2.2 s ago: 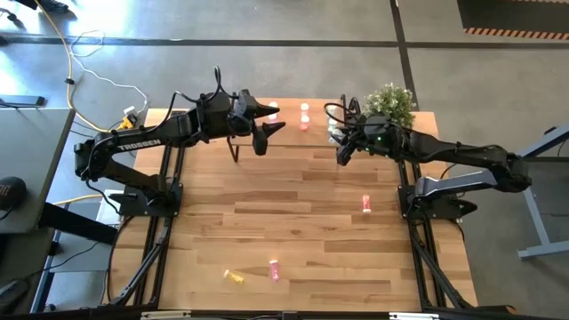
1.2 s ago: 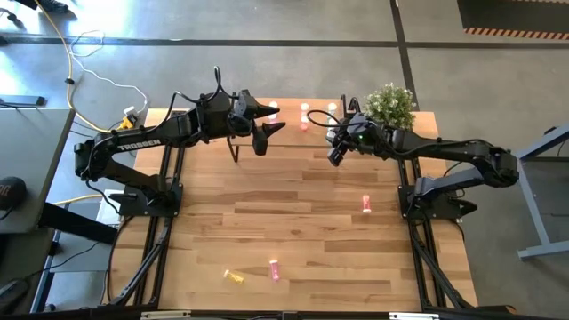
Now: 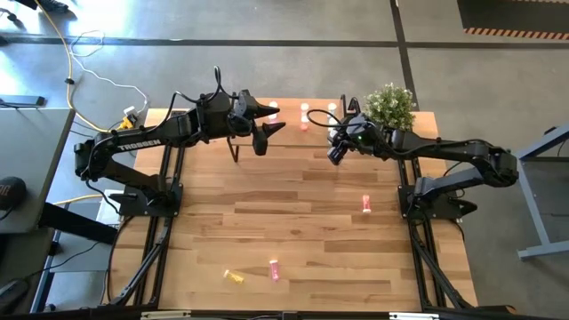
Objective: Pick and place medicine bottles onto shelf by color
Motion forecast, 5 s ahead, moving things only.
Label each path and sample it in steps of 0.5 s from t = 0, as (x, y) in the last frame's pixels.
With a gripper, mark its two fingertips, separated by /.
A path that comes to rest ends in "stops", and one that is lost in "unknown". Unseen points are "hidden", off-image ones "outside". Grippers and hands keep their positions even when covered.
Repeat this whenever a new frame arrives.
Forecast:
robot's left gripper: (280, 110)/(285, 123) (280, 110)/(285, 123) (279, 113)/(285, 125) (269, 121)/(273, 134) (258, 140)/(260, 153) (247, 175)/(253, 184) (238, 208)/(246, 214) (234, 233)/(240, 244) (237, 249)/(234, 265) (243, 265)/(239, 280) (243, 272)/(238, 286)
robot's right gripper: (328, 138)/(333, 131) (326, 135)/(334, 127) (327, 125)/(335, 117) (332, 147)/(340, 141) (345, 170)/(354, 167) (355, 179)/(366, 176) (355, 181)/(364, 175) (353, 176)/(362, 170) stops

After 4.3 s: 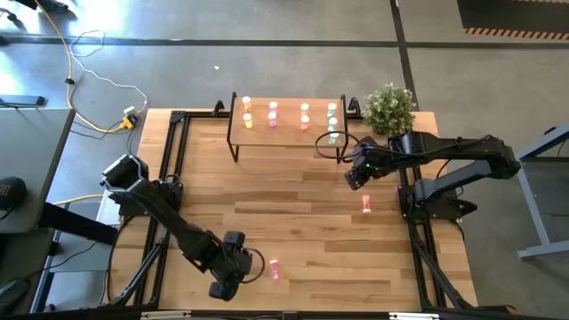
yellow bottle with white cap: hidden hidden hidden hidden hidden (252, 280) (264, 267) (286, 245) (306, 228) (318, 218) (321, 216)
robot's left gripper: (242, 262)/(238, 278) (243, 271)/(239, 285) (243, 271)/(238, 285) (241, 274)/(239, 283) (240, 278)/(238, 284) (249, 283)/(250, 289) (270, 267)/(273, 270) (290, 246)/(294, 246) (312, 233)/(316, 231) (329, 213)/(332, 209) (330, 213)/(333, 209)
robot's right gripper: (353, 175)/(362, 170) (353, 175)/(362, 169) (353, 175)/(362, 169) (353, 175)/(362, 169) (353, 175)/(362, 169) (354, 181)/(361, 174) (348, 193)/(350, 184) (337, 209)/(333, 197) (329, 221)/(321, 208) (324, 231)/(316, 218) (325, 226)/(319, 213)

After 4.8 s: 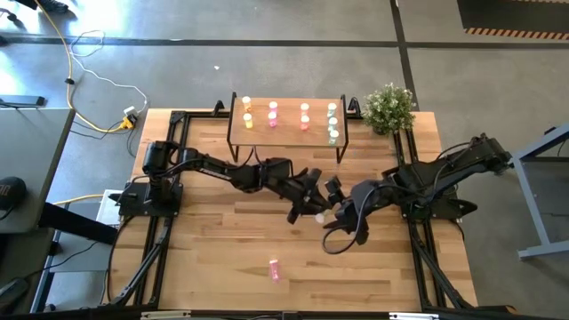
yellow bottle with white cap: (320, 216) (322, 215) (322, 214) (322, 213) (321, 213) (322, 212) (322, 211) (327, 205) (334, 178) (332, 152) (302, 140)
robot's left gripper: (329, 215)/(332, 210) (331, 212)/(334, 207) (331, 211)/(334, 206) (330, 211)/(333, 207) (330, 213)/(333, 208) (328, 211)/(333, 206) (331, 197)/(334, 194) (336, 196)/(335, 198) (335, 193)/(332, 199) (303, 169)/(302, 181) (280, 161)/(280, 174)
robot's right gripper: (324, 227)/(317, 214) (324, 224)/(317, 211) (322, 219)/(318, 209) (323, 216)/(320, 209) (322, 216)/(320, 210) (322, 218)/(320, 212) (319, 222)/(317, 215) (326, 211)/(324, 204) (342, 188)/(340, 179) (330, 155)/(330, 146) (292, 140)/(294, 133)

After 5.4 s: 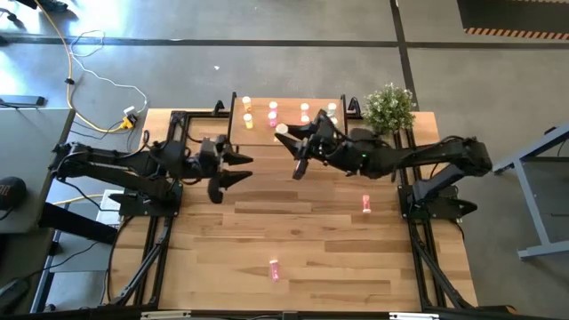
yellow bottle with white cap: (280, 132) (268, 129) (256, 126) (246, 124) (247, 128) (247, 132) stops
robot's left gripper: (255, 161)/(255, 173) (237, 155)/(238, 167) (231, 148)/(233, 159) (227, 137)/(230, 147) stops
robot's right gripper: (277, 134)/(279, 128) (258, 136)/(261, 131) (245, 135)/(248, 130) (241, 124)/(244, 120) (242, 129)/(246, 126) (243, 133)/(247, 130) (243, 131)/(247, 128) (243, 133)/(247, 129) stops

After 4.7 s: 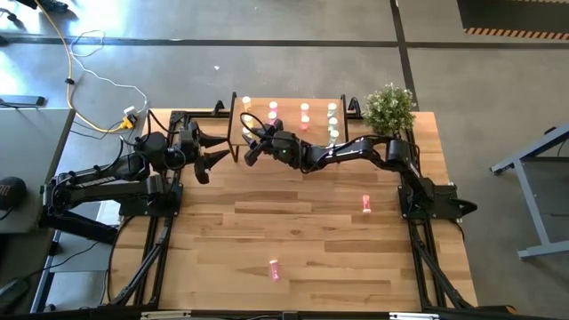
robot's left gripper: (228, 140)/(230, 151) (228, 140)/(230, 151) (228, 140)/(230, 151) (228, 140)/(230, 151) (229, 142)/(231, 152) (229, 142)/(231, 152) (227, 139)/(230, 149) (224, 129)/(230, 138) (225, 117)/(231, 124) (231, 109)/(236, 118) (239, 101)/(243, 111)
robot's right gripper: (242, 135)/(247, 130) (244, 135)/(249, 130) (245, 136)/(250, 131) (247, 137)/(252, 132) (246, 140)/(251, 134) (250, 140)/(255, 135) (254, 136)/(259, 130) (261, 91)/(265, 84) (259, 98)/(261, 91) (262, 93)/(264, 86) (264, 92)/(266, 85)

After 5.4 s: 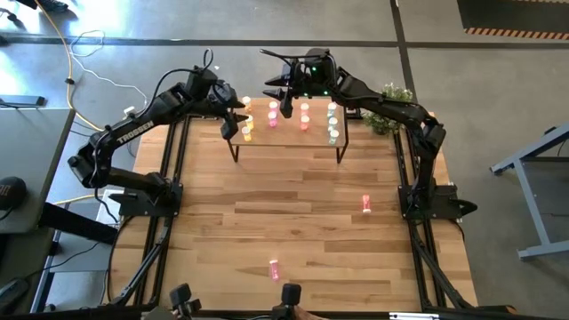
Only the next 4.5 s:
robot's left gripper: (245, 107)/(248, 117) (246, 110)/(249, 120) (246, 112)/(249, 122) (243, 109)/(247, 119) (242, 107)/(245, 117) (239, 111)/(243, 121) (246, 129)/(247, 141) (246, 140)/(246, 153) stops
robot's right gripper: (264, 92)/(266, 85) (264, 92)/(266, 85) (264, 92)/(266, 85) (264, 92)/(266, 85) (266, 91)/(268, 84) (282, 116)/(284, 110) (296, 159)/(299, 153) (318, 188)/(323, 182) (339, 198)/(345, 194) (355, 204)/(361, 201)

